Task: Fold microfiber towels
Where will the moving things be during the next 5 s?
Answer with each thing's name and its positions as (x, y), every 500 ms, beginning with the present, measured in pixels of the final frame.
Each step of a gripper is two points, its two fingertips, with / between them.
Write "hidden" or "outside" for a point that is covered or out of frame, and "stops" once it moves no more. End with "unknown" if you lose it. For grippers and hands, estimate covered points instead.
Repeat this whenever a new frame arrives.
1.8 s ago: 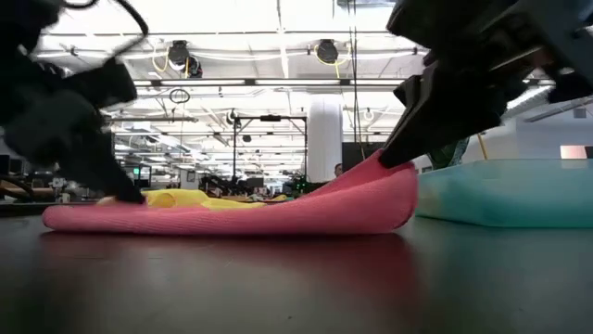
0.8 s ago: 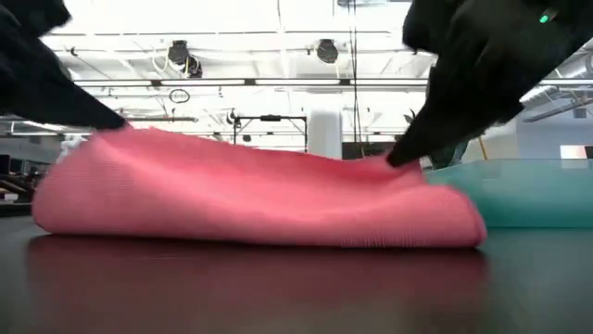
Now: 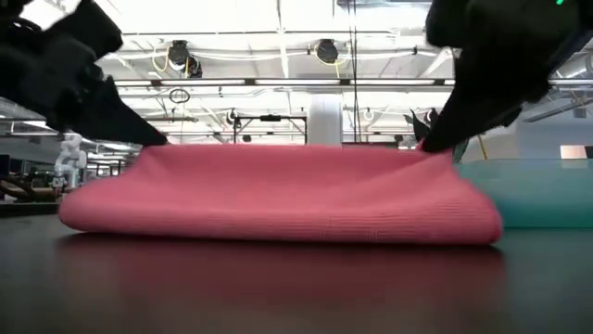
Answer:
pink microfiber towel: (283, 196) (293, 205) (304, 215) (306, 221) (298, 221) (298, 221) (297, 221) (293, 219) (293, 219) (316, 218) (316, 218)
left gripper: (162, 145)/(167, 141) (171, 150)/(176, 144) (181, 155)/(186, 147) (187, 175)/(192, 168) (186, 202)/(190, 199) (173, 189)/(178, 185) (159, 196)/(164, 193) (128, 139)/(133, 131) (166, 206)/(170, 200) (134, 153)/(140, 147) (221, 160)/(226, 154)
right gripper: (426, 152)/(422, 146) (418, 155)/(413, 148) (410, 157)/(404, 150) (408, 176)/(403, 170) (410, 198)/(405, 193) (397, 153)/(391, 146) (400, 163)/(393, 152) (372, 163)/(368, 158) (311, 192)/(307, 186) (404, 183)/(399, 177) (298, 191)/(294, 185)

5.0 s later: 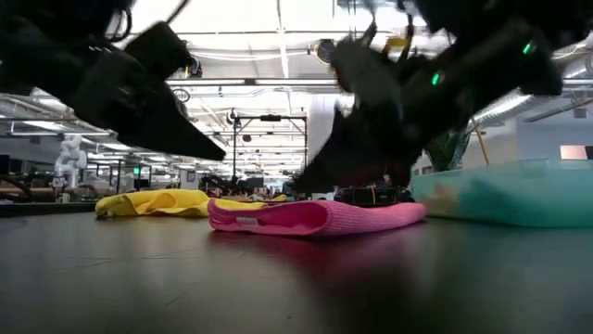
pink microfiber towel: (316, 218) (353, 225) (338, 230) (343, 234) (347, 237) (343, 238) (343, 238) (343, 216) (344, 178) (344, 140) (356, 143)
left gripper: (221, 160)/(226, 154) (231, 166)/(236, 160) (226, 197)/(231, 191) (248, 205)/(255, 198) (246, 186)/(255, 176) (248, 178)/(257, 168) (259, 177)/(267, 168) (261, 183)/(269, 175) (263, 194)/(270, 187) (265, 205)/(272, 200) (266, 210)/(272, 205)
right gripper: (298, 191)/(294, 185) (371, 137)/(365, 130) (429, 189)/(420, 175) (384, 199)/(376, 186) (356, 199)/(351, 192) (347, 140)/(341, 130) (278, 149)/(267, 113) outside outside outside outside

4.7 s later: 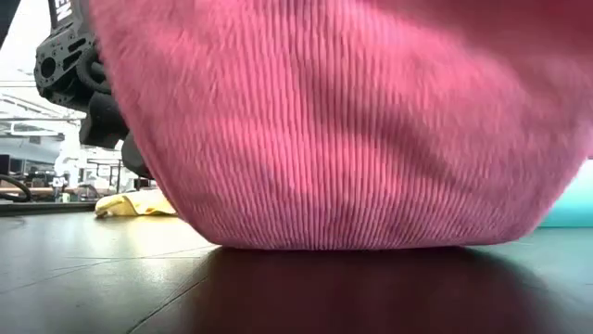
pink microfiber towel: (345, 125) (363, 155) (367, 158) (362, 144) (357, 130) (334, 178) (329, 204) (328, 210) (326, 212) stops
left gripper: (266, 210)/(272, 205) (266, 210)/(272, 205) (262, 211)/(269, 206) (256, 213)/(263, 207) (250, 214)/(258, 209) (241, 213)/(250, 206) (226, 199)/(233, 193) (233, 181)/(240, 175) (247, 162)/(254, 155) (278, 189)/(283, 184) (278, 193)/(283, 188)
right gripper: outside (320, 102)/(326, 91) (321, 81)/(328, 73) (323, 45)/(332, 42) (325, 9)/(335, 12) (307, 117)/(317, 117) (307, 180)/(314, 178) (310, 178)/(312, 172) (313, 161)/(308, 150) (351, 182)/(345, 175) (360, 169)/(354, 163)

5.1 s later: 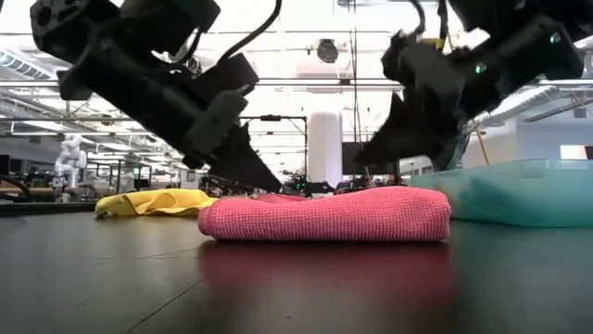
pink microfiber towel: (325, 215) (328, 215) (330, 215) (332, 215) (332, 215) (332, 215) (332, 217) (336, 200) (341, 180) (340, 172) (329, 193)
left gripper: (276, 192)/(282, 186) (275, 198)/(281, 193) (274, 205)/(280, 200) (272, 210)/(278, 206) (300, 192)/(306, 185) (304, 205)/(309, 201) (308, 197)/(313, 190) (288, 203)/(294, 197) (274, 182)/(280, 176) (247, 218)/(254, 211) (226, 224)/(238, 214)
right gripper: (359, 164)/(354, 159) (364, 176)/(359, 171) (369, 189)/(365, 183) (362, 192)/(358, 186) (391, 70)/(385, 57) (350, 148)/(327, 150) (317, 220)/(306, 194) (316, 201)/(310, 185) (321, 159)/(316, 149) (320, 134)/(315, 126) (323, 173)/(318, 166)

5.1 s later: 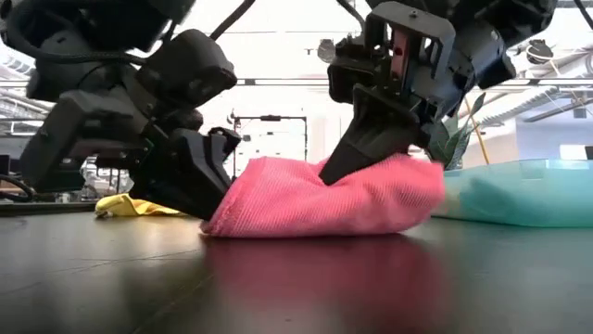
pink microfiber towel: (326, 198) (334, 187) (336, 177) (327, 182) (333, 200) (328, 195) (337, 197) (346, 200) (348, 199) (348, 200) (347, 205)
left gripper: (222, 224)/(235, 212) (216, 207)/(227, 199) (215, 199)/(224, 194) (236, 209)/(244, 201) (244, 198)/(251, 191) (236, 213)/(243, 207) (246, 225)/(254, 219) (259, 169)/(266, 162) (277, 130)/(283, 124) (294, 170)/(300, 164) (291, 186)/(297, 180)
right gripper: (324, 183)/(319, 175) (326, 164)/(320, 156) (322, 144)/(316, 135) (307, 153)/(301, 145) (308, 195)/(302, 188) (304, 186)/(298, 179) (311, 187)/(305, 180) (315, 190)/(316, 185) (332, 170)/(342, 171) (362, 156)/(375, 166) (375, 175)/(390, 180)

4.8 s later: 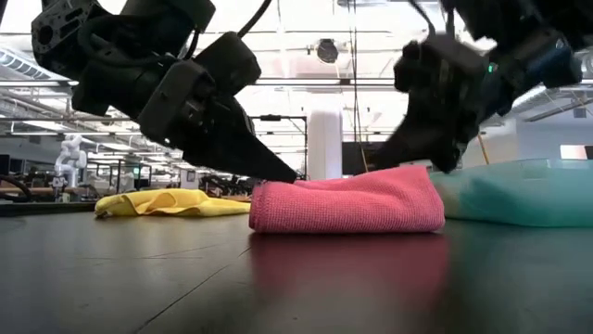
pink microfiber towel: (348, 203) (345, 208) (343, 207) (342, 209) (341, 209) (338, 211) (349, 199) (418, 146) (474, 112) (478, 153) (482, 194)
left gripper: (292, 183)/(297, 175) (291, 180)/(283, 179) (293, 151)/(235, 161) (292, 200)/(259, 203) (290, 206)/(263, 206) (289, 199)/(258, 201) (287, 174)/(236, 173) (270, 174)/(250, 170) (256, 174)/(262, 168) (258, 172)/(263, 165) (259, 171)/(265, 163)
right gripper: (368, 164)/(382, 173) (379, 179)/(405, 185) (368, 160)/(434, 177) (373, 181)/(423, 191) (358, 129)/(389, 141) (326, 208)/(308, 184) (325, 213)/(326, 186) (392, 150)/(395, 131) (449, 107)/(452, 96) (459, 148)/(463, 139) (469, 188)/(473, 182)

